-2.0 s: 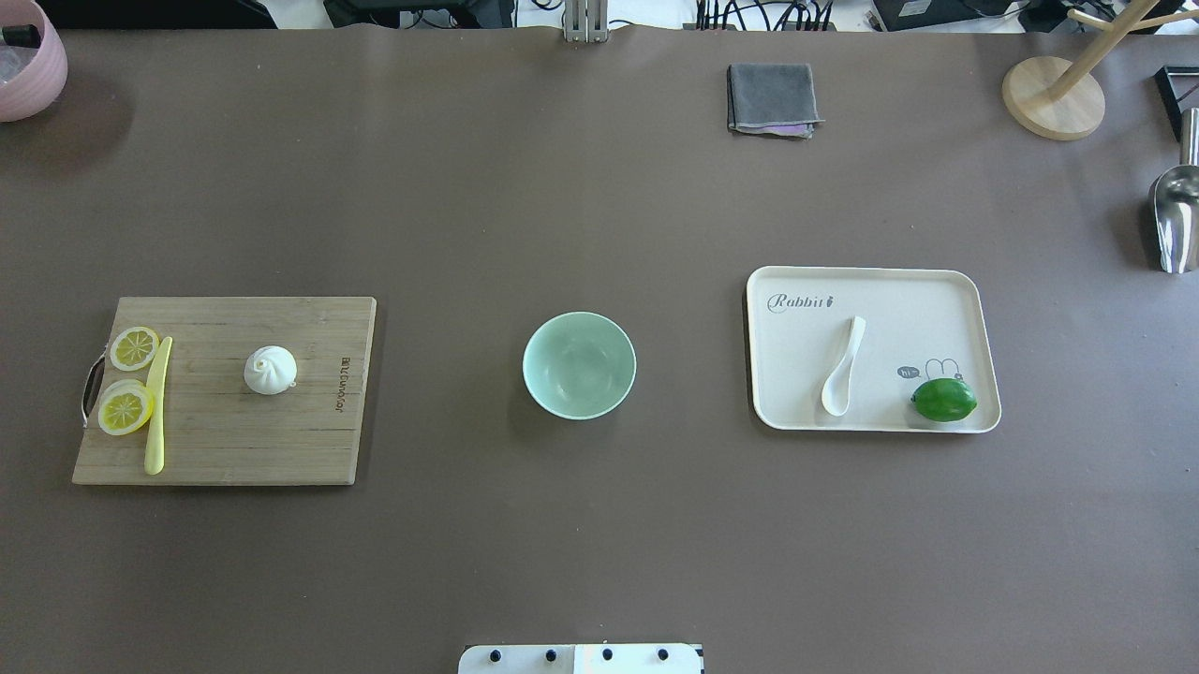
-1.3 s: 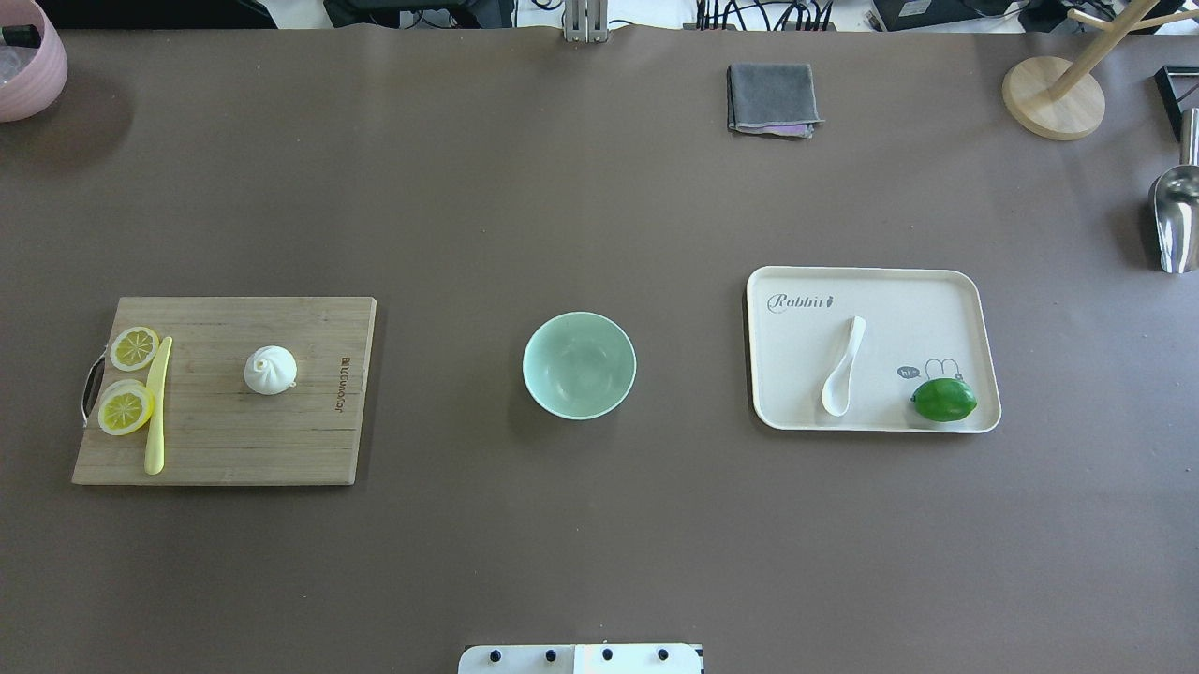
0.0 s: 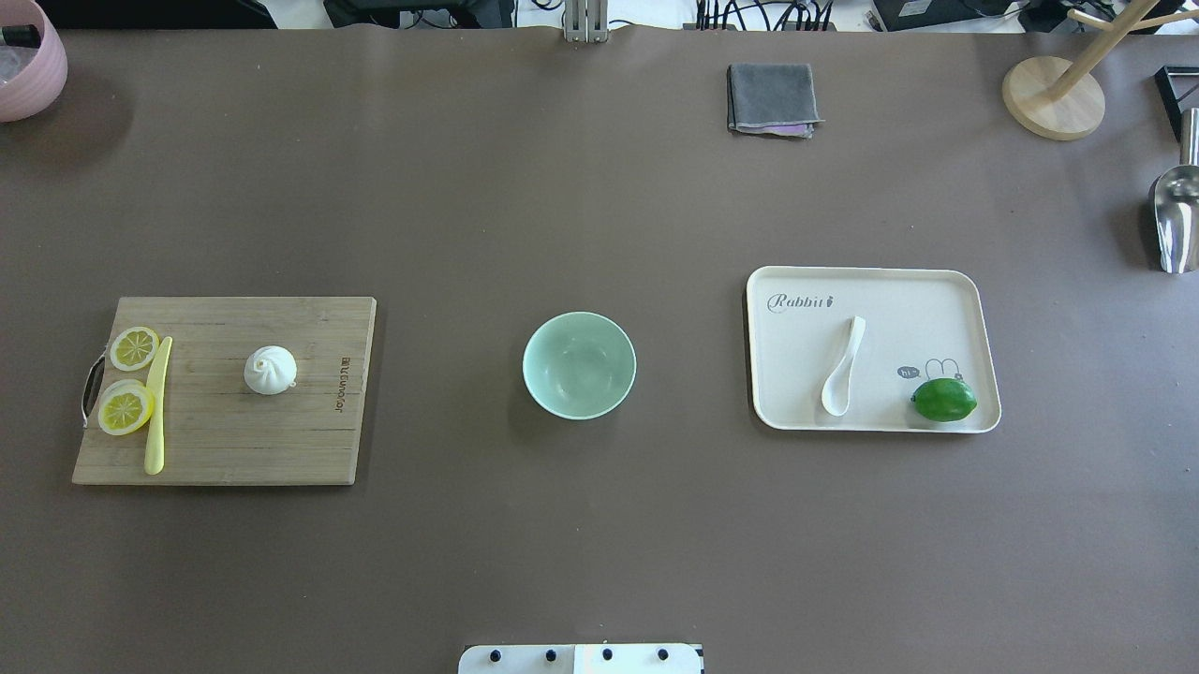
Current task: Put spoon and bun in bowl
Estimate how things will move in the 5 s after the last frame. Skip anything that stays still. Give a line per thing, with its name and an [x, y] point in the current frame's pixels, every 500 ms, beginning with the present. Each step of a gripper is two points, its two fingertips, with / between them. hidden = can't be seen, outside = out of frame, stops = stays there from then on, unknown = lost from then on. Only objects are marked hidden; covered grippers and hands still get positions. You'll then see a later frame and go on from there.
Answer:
white ceramic spoon: [843, 371] [843, 371] [843, 371] [843, 371] [843, 371] [843, 371] [845, 373] [815, 361] [743, 357] [664, 355] [585, 352]
robot's left gripper: outside outside outside outside/[37, 218] [23, 222]/[91, 222] [25, 223]/[93, 223] [24, 224]/[92, 224] [60, 230]/[129, 227] [160, 269]/[230, 262] [233, 308]/[302, 302] [231, 332]/[300, 329]
robot's right gripper: outside [1172, 245]/outside [996, 246]/[1065, 254] [876, 279]/[944, 299] [844, 313]/[903, 334] [834, 340]/[884, 357] [835, 348]/[863, 357] [820, 340]/[831, 344] [703, 298]/[714, 304] [606, 292]/[617, 300] [607, 297]/[642, 322]

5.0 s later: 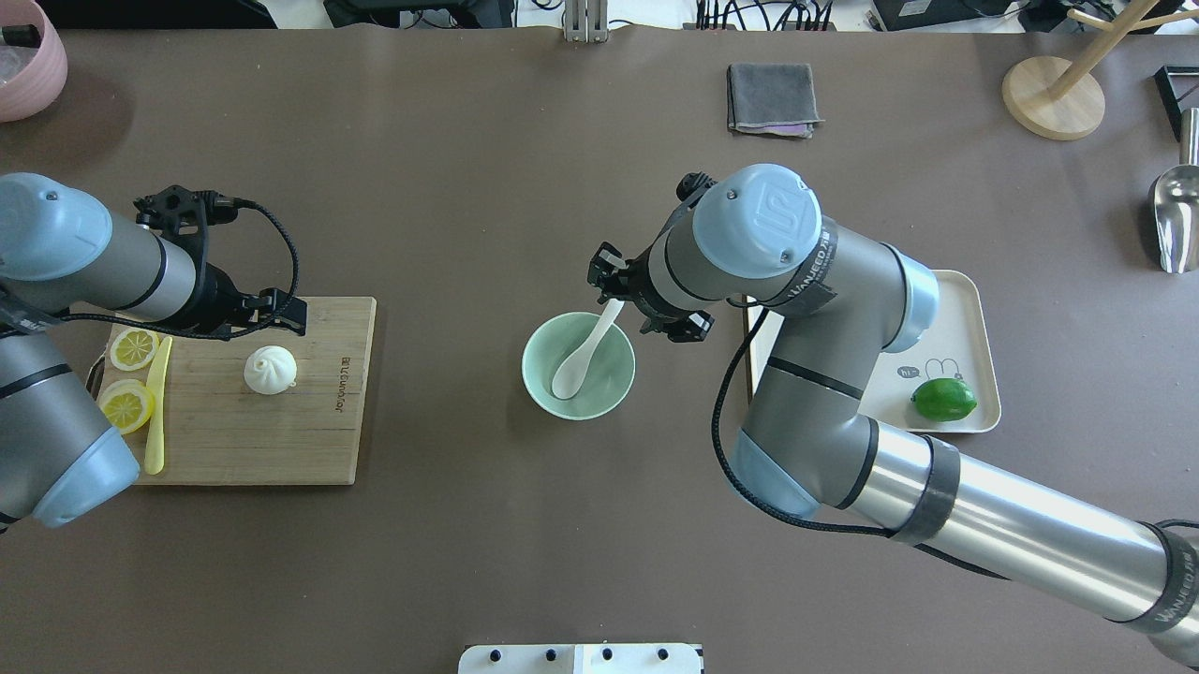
white steamed bun: [270, 371] [271, 371] [275, 371] [362, 359] [517, 348] [557, 359] [551, 364] stops
robot's left gripper: [231, 332]/[300, 329] [233, 362]/[296, 364] [263, 369]/[295, 371] [346, 343]/[363, 344] [510, 346]/[520, 345] [532, 360]/[563, 359] [397, 327]/[467, 331] [198, 286]/[268, 302] outside/[26, 261] outside outside
robot's right gripper: [607, 297]/[642, 322] [636, 272]/[698, 316] [651, 269]/[712, 312] [681, 266]/[743, 306] [795, 236]/[859, 269] [848, 227]/[913, 258] [895, 223]/[963, 252] [1006, 229]/[1078, 245] outside outside outside

